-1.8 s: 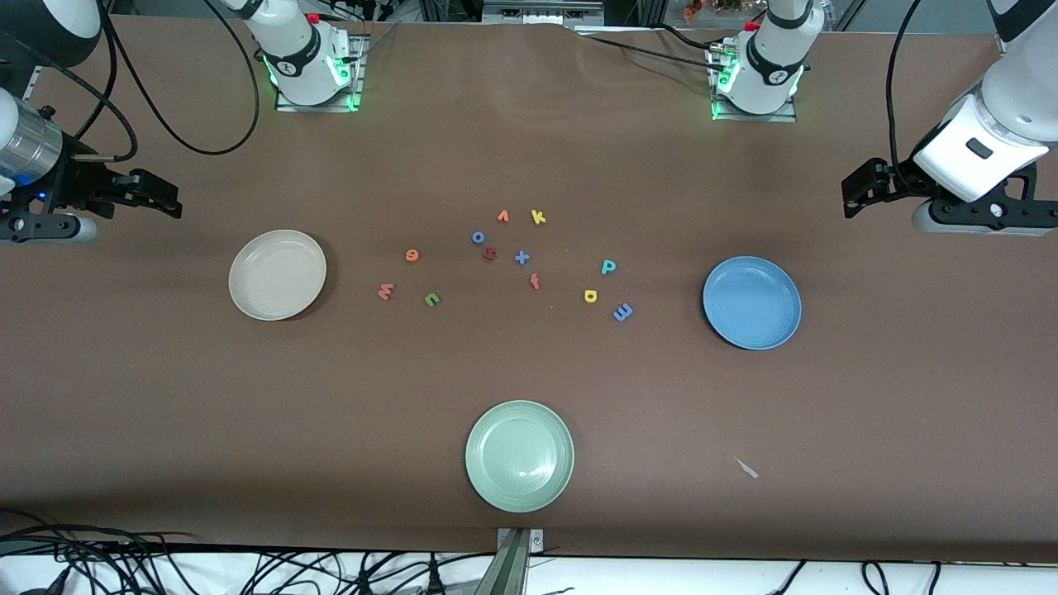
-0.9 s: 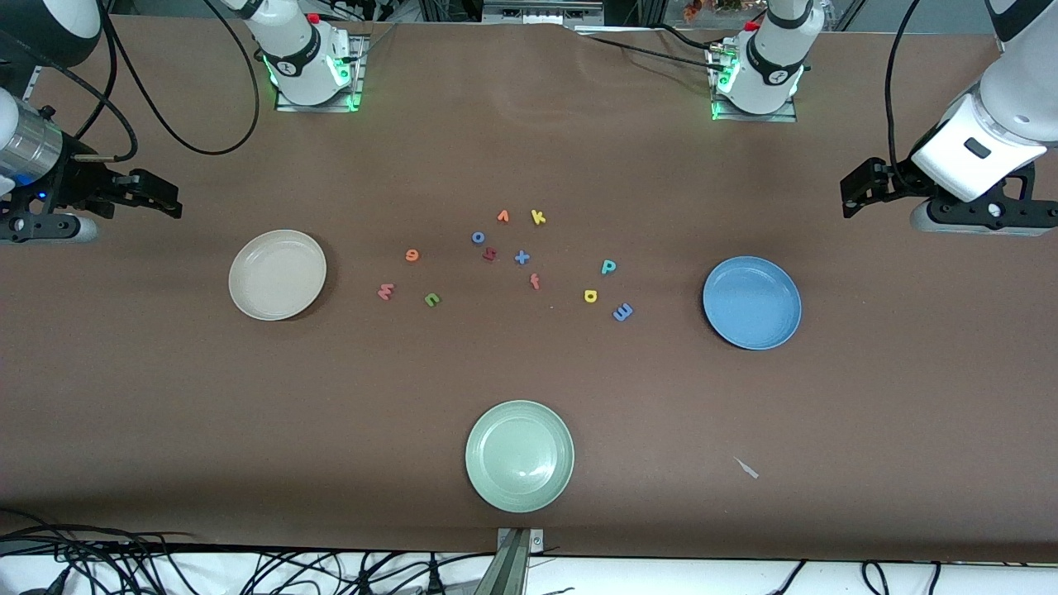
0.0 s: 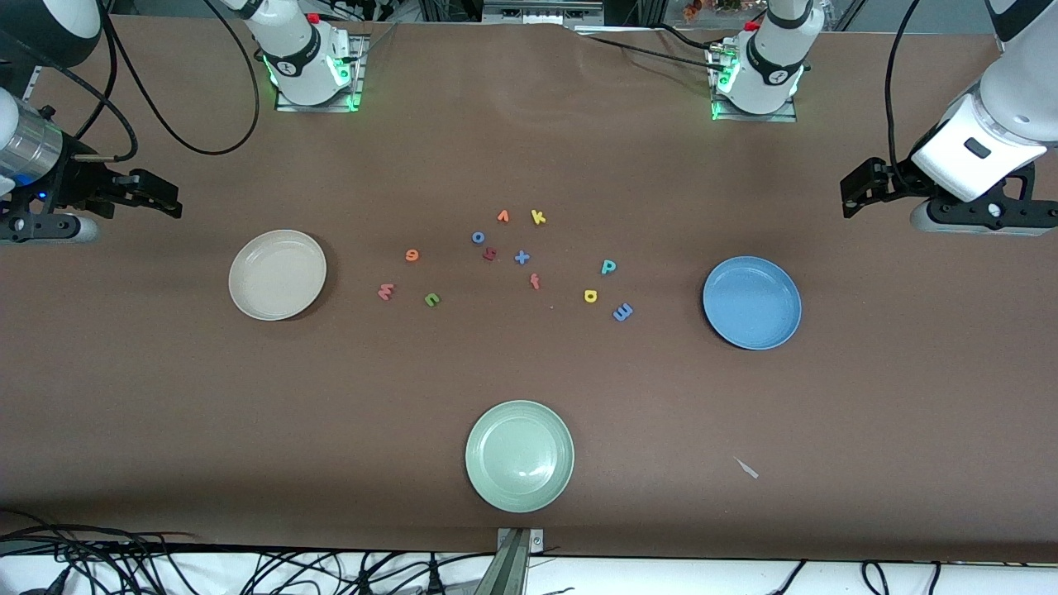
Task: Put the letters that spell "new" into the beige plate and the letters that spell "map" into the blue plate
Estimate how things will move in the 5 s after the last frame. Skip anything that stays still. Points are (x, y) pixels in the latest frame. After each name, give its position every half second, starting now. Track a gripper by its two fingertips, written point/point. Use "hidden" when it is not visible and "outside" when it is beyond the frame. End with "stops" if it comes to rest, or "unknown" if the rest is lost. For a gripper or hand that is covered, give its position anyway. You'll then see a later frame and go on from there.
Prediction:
robot's left gripper: (847, 211)/(915, 214) (847, 211)/(915, 214) (847, 211)/(915, 214) (847, 211)/(915, 214) (791, 226)/(854, 234) (672, 235)/(722, 255) (617, 269)/(657, 295) (599, 286)/(635, 311) (610, 291)/(643, 318) (607, 295)/(638, 323) (615, 303)/(631, 320)
robot's right gripper: (124, 216)/(185, 215) (124, 216)/(185, 215) (125, 216)/(185, 215) (125, 216)/(185, 215) (125, 216)/(186, 216) (132, 219)/(192, 218) (219, 253)/(275, 245) (304, 287)/(354, 286) (351, 284)/(392, 290) (367, 280)/(405, 292) (372, 282)/(404, 292)

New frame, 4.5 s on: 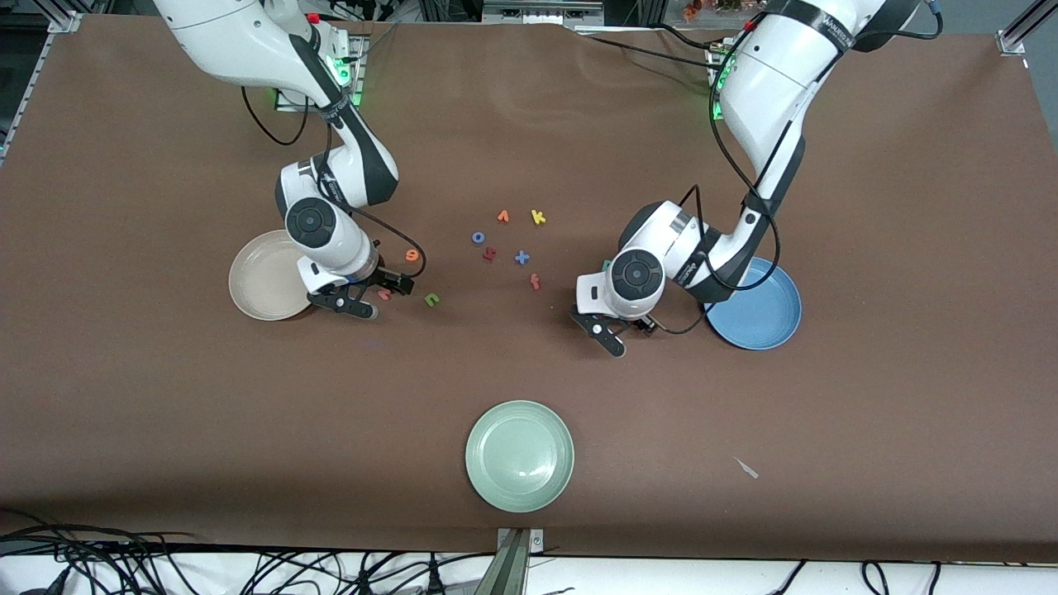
red letter w: (385, 291) (377, 293) (370, 294) (362, 296) hidden hidden hidden (286, 286) stops
robot's left gripper: (607, 294)/(638, 323) (615, 303)/(631, 320) (624, 315)/(632, 324) (718, 309)/(729, 318) (734, 297)/(747, 306) (688, 282)/(725, 309) (611, 260)/(654, 275) (585, 254)/(624, 263) (593, 259)/(617, 264) (601, 263)/(613, 266) (666, 271)/(680, 274)
robot's right gripper: (367, 280)/(405, 292) (372, 282)/(404, 292) (384, 288)/(395, 292) (359, 290)/(371, 293) (303, 278)/(315, 279) (275, 270)/(298, 271) (314, 264)/(357, 271) (378, 272)/(421, 273) (405, 294)/(446, 280) (419, 306)/(457, 285) (418, 311)/(452, 289)

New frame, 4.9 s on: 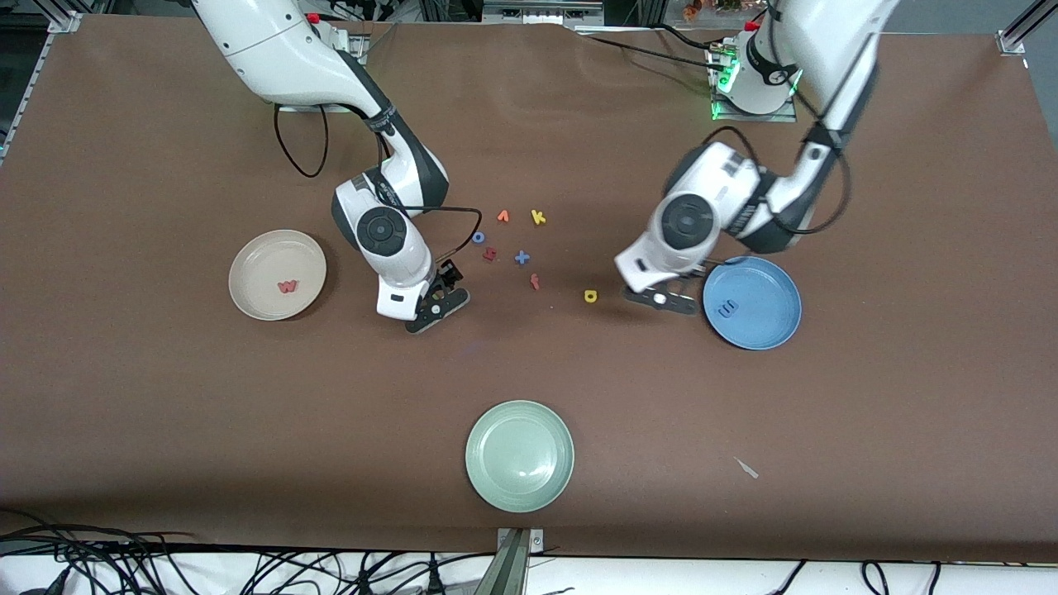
robot's left gripper: (652, 267)/(666, 270) (742, 287)/(754, 293) (725, 286)/(758, 308) (645, 280)/(684, 306) (574, 273)/(615, 287) (571, 290)/(607, 300) (573, 291)/(605, 299) (588, 291)/(600, 293) (619, 295)/(632, 298) (702, 295)/(715, 300) (731, 279)/(743, 284)
robot's right gripper: (418, 312)/(453, 290) (421, 307)/(446, 291) (424, 304)/(441, 293) (427, 302)/(437, 296) (374, 299)/(386, 294) (315, 278)/(327, 273) (284, 269)/(300, 264) (304, 263)/(347, 260) (353, 253)/(395, 260) (384, 250)/(424, 259) (394, 252)/(433, 260)

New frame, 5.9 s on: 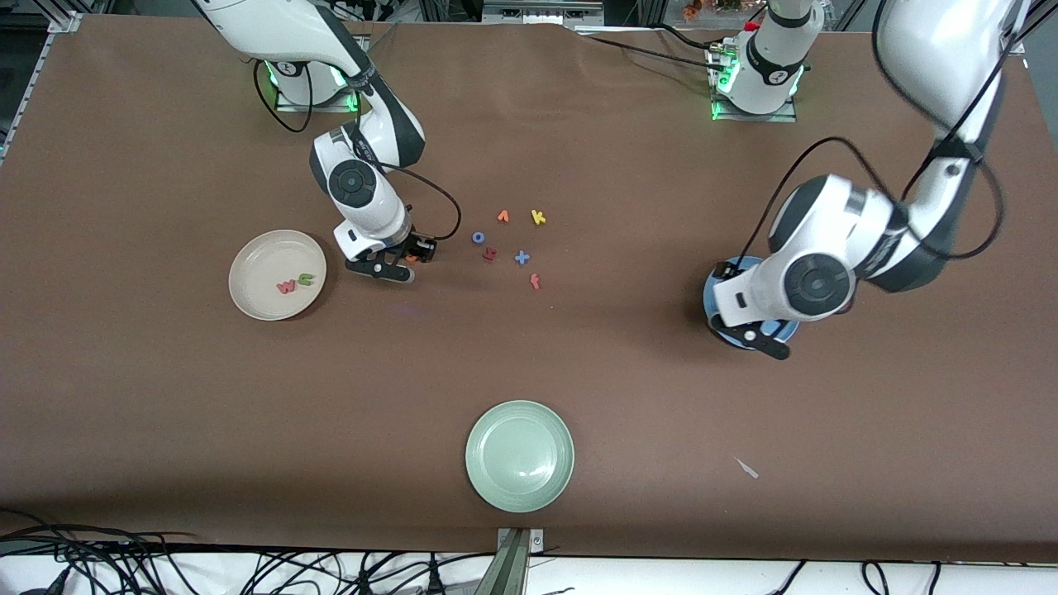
orange letter e: (412, 255) hidden hidden hidden (304, 268) stops
robot's left gripper: (729, 278)/(775, 299) (800, 286)/(863, 304) (876, 257)/(941, 261) (885, 238)/(953, 239) (888, 226)/(954, 225) (885, 223)/(951, 222) stops
robot's right gripper: (406, 256)/(426, 260) (411, 257)/(422, 259) (382, 256)/(395, 258) (320, 260)/(333, 259) (287, 263)/(307, 261) (262, 260)/(309, 254) (235, 239)/(289, 231) (196, 231)/(253, 223) (121, 206)/(183, 202) (113, 202)/(176, 199) (111, 207)/(174, 205)

